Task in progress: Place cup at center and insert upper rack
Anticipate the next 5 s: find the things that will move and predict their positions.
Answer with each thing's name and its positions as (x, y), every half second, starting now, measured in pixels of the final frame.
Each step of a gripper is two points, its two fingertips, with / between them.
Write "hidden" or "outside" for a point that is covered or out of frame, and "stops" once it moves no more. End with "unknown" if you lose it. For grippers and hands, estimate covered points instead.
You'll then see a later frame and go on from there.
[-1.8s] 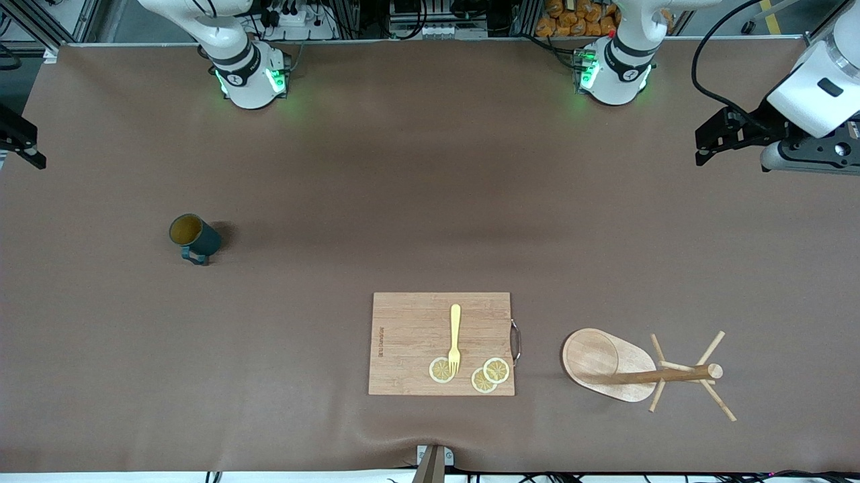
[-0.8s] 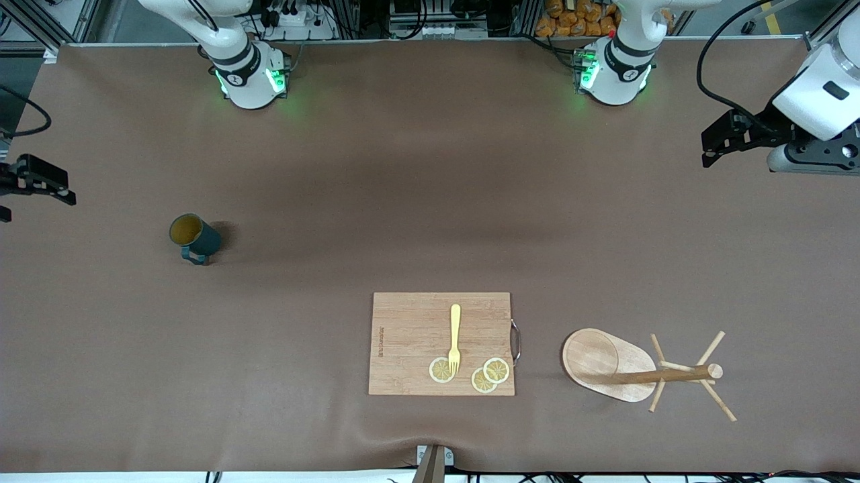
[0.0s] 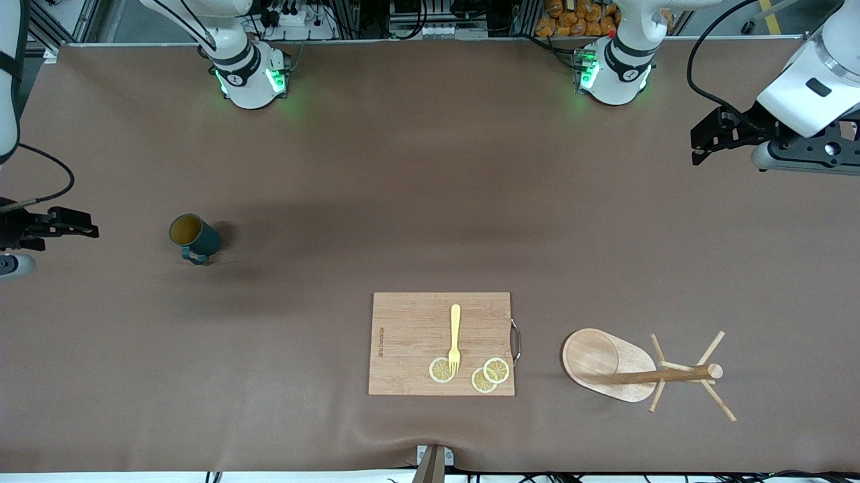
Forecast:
dark teal cup: (196, 237) (196, 237) (196, 237) (196, 237) (196, 237) (196, 237) (196, 237) (216, 229) (236, 221) (293, 204) (361, 192)
robot's left gripper: (696, 161)/(757, 166) (694, 163)/(754, 168) (691, 167)/(751, 172) (690, 170)/(748, 175) stops
robot's right gripper: (44, 245)/(94, 233) (77, 256)/(120, 246) (132, 251)/(170, 247) (158, 236)/(193, 235) (176, 231)/(209, 230) (195, 231)/(212, 231) (200, 230)/(209, 230) (203, 229)/(204, 229) (227, 218)/(229, 218) (304, 198)/(305, 199) (367, 191)/(368, 193)

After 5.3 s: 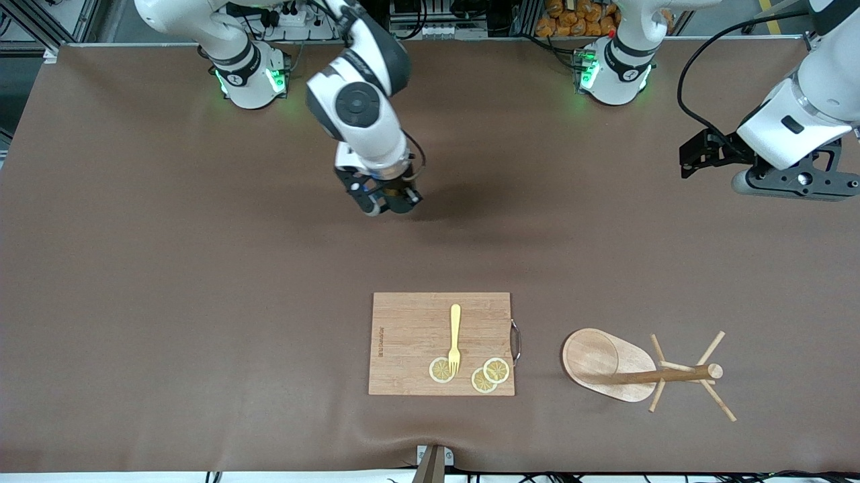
dark teal cup: (398, 195) (436, 202) (450, 205) stops
robot's left gripper: (685, 174)/(743, 179) (681, 176)/(738, 181) (679, 176)/(736, 181) (678, 176)/(735, 181) (676, 178)/(733, 183) (675, 178)/(731, 184) (669, 179)/(724, 184) (656, 183)/(711, 186) (616, 186)/(670, 186) (556, 173)/(608, 174) (471, 167)/(518, 167)
robot's right gripper: (407, 196)/(408, 197) (441, 209)/(442, 211) (454, 212)/(455, 214) (456, 213)/(456, 215) (456, 213)/(457, 216) (454, 208)/(458, 223) (445, 201)/(451, 228) (427, 201)/(433, 235) (371, 195)/(390, 232) (284, 195)/(316, 225) (185, 212)/(224, 229)

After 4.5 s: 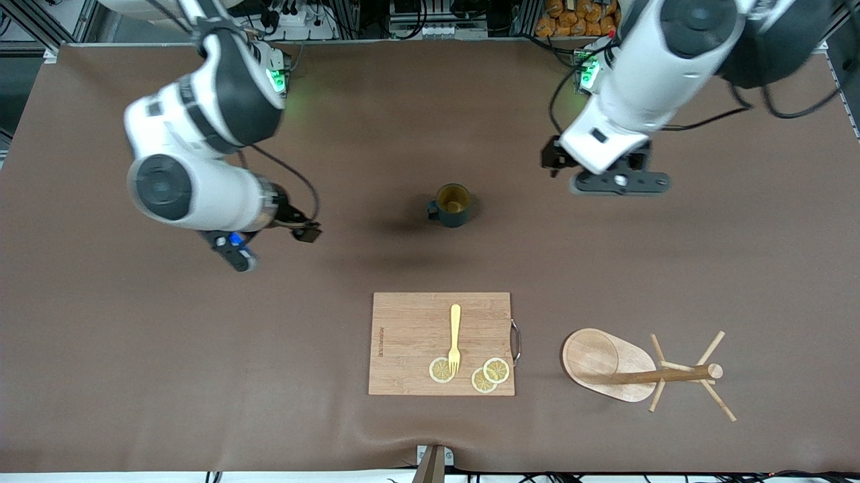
robot's left gripper: (552, 172)/(604, 173) (467, 167)/(513, 167) (412, 173)/(453, 171) (388, 189)/(425, 184) (384, 194)/(417, 183) (397, 208)/(428, 194) (404, 218)/(435, 203) (407, 223)/(438, 209) (405, 228)/(437, 214) (408, 233)/(439, 220) (421, 238)/(433, 233)
robot's right gripper: (279, 195)/(312, 225) (180, 213)/(220, 229) (120, 225)/(165, 230) (113, 201)/(159, 202) (83, 195)/(131, 195) (64, 203)/(113, 211) (59, 201)/(111, 202) (31, 198)/(87, 199) (33, 181)/(89, 180) (20, 177)/(80, 177) (10, 176)/(74, 177)

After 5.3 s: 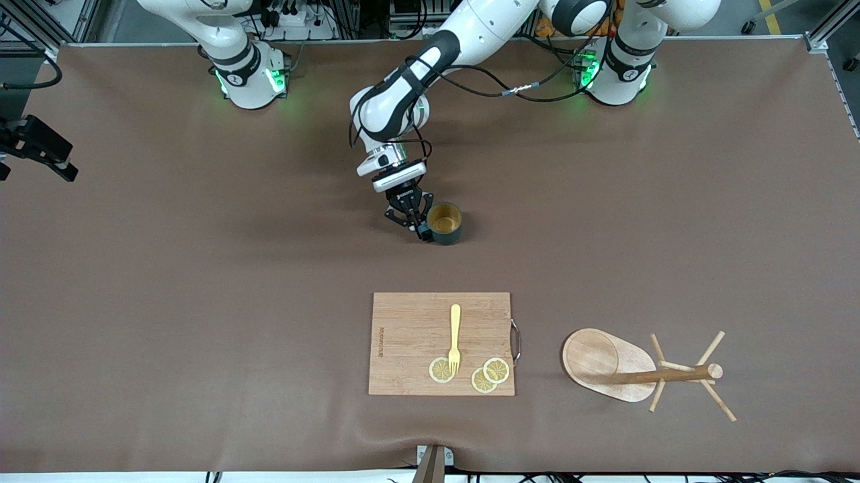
dark teal cup: (442, 224) (456, 228) (469, 231) (484, 235) (504, 241) (526, 264) (557, 287) (590, 293) (615, 306) (630, 325) (642, 338)
robot's left gripper: (422, 237)/(423, 236) (425, 243)/(427, 242) (441, 251)/(443, 250) (452, 245)/(454, 244) (469, 254)/(471, 253) (503, 285)/(504, 284) (545, 318)/(546, 316) (578, 316)/(579, 314) (613, 332)/(613, 330) (628, 351)/(628, 349) (651, 365)/(650, 363)

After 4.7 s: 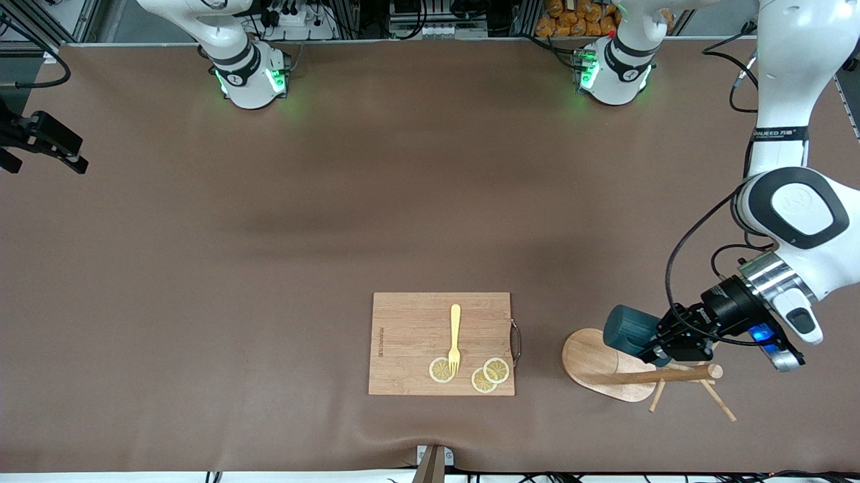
dark teal cup: (637, 334) (646, 342) (672, 355) (668, 359) (662, 363) stops
robot's left gripper: (642, 359)/(642, 357) (659, 369)/(658, 367) (696, 382)/(694, 380) (692, 383)/(690, 381) (692, 384)/(688, 380) (707, 393)/(680, 366) (713, 390)/(688, 360) (712, 368)/(707, 344) (723, 320)/(750, 306) (721, 272)/(768, 262) (684, 220)/(737, 220)

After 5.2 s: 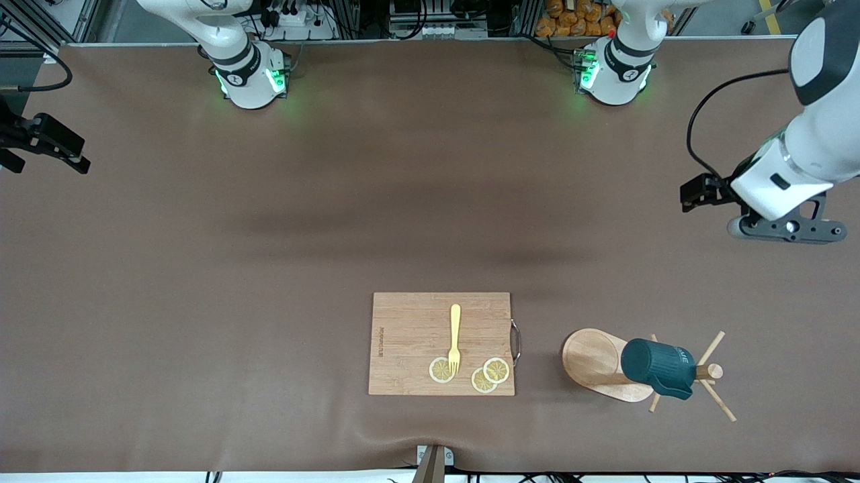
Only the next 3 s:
robot's left gripper: (686, 208)/(740, 212) (671, 179)/(728, 188) (689, 162)/(748, 171) (695, 160)/(756, 166) (696, 160)/(757, 166) (703, 163)/(763, 169) (700, 166)/(760, 171)

